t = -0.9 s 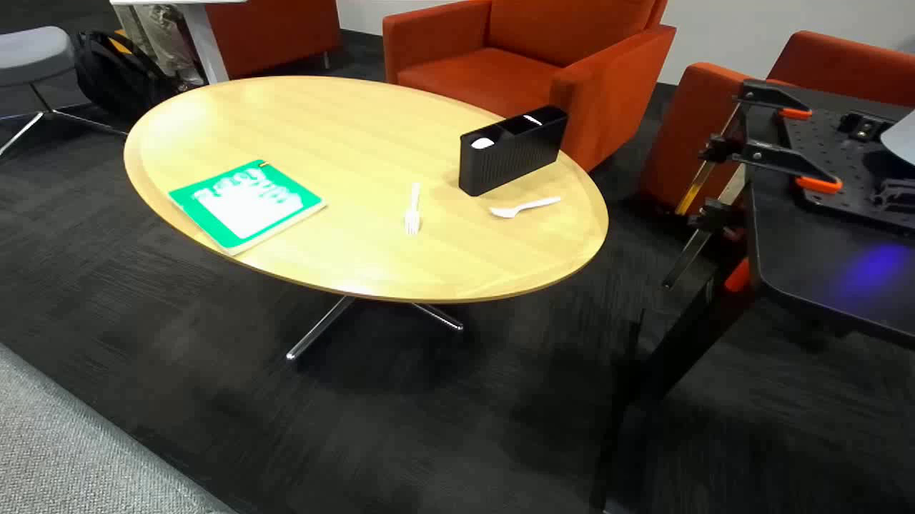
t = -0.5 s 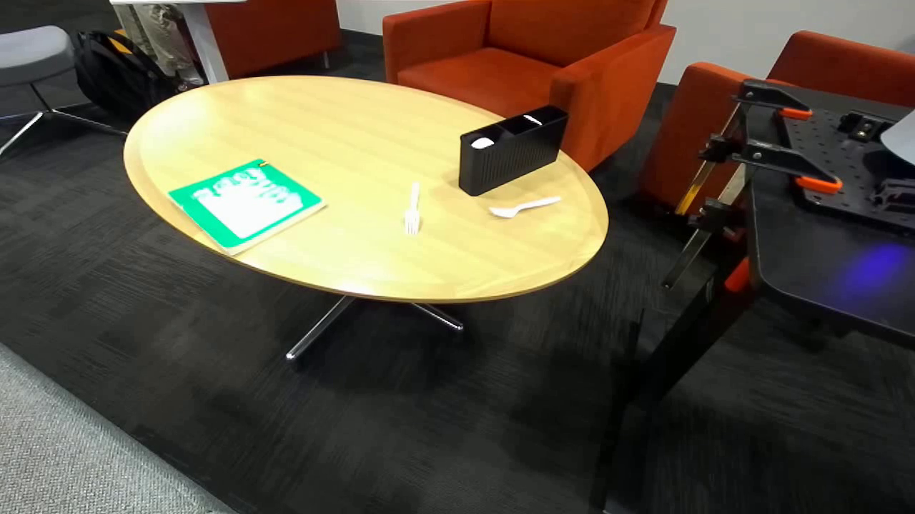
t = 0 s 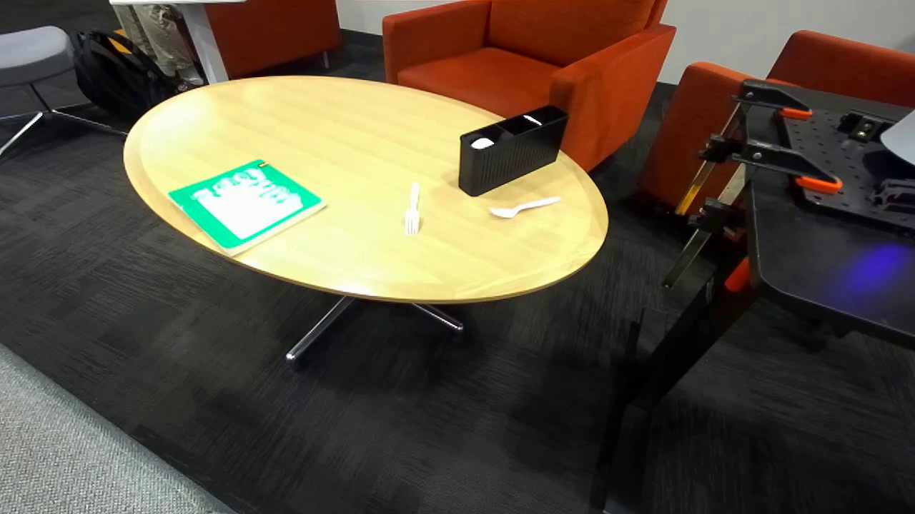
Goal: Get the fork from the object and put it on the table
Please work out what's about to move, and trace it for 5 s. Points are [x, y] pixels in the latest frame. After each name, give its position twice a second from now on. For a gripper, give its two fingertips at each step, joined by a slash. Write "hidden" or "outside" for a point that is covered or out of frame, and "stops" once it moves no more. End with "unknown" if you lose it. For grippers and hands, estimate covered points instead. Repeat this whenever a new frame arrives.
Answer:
gripper: outside outside outside outside outside/[549, 21] [565, 58]/[519, 86] [547, 85]/[509, 115] [534, 90]/[501, 121] [539, 92]/[507, 123] [547, 97]/[516, 129] [549, 104]/[530, 125]

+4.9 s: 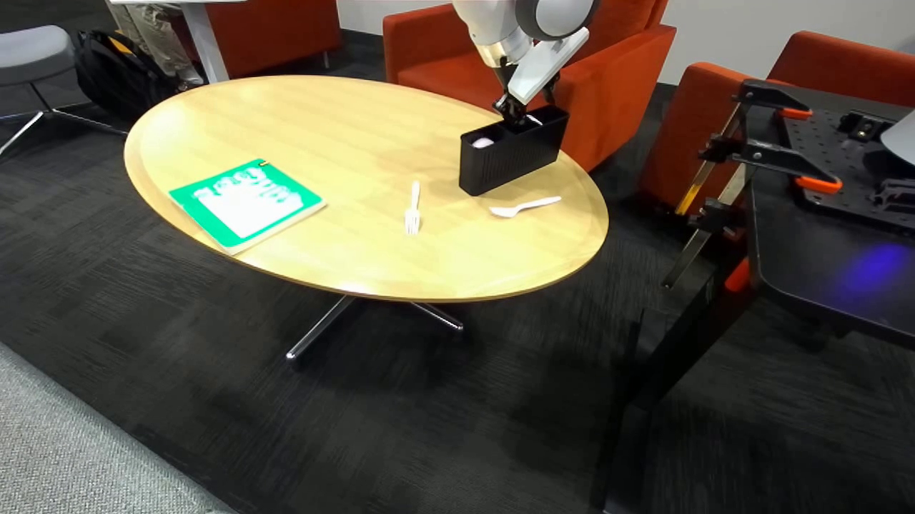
white plastic fork: [532, 138] [541, 133] [549, 114] [528, 84] [507, 54] [487, 83] [467, 121] [447, 158] [430, 192] [413, 227] [406, 246]
gripper: [549, 103]/[528, 126] [544, 108]/[540, 113] [547, 88]/[546, 89] [541, 27]/[539, 29] [516, 9]/[514, 11] [474, 56]/[472, 56] [463, 90]/[461, 91] [463, 132]/[461, 132] [444, 193]/[442, 193] [423, 212]/[421, 212] [445, 227]/[427, 229]

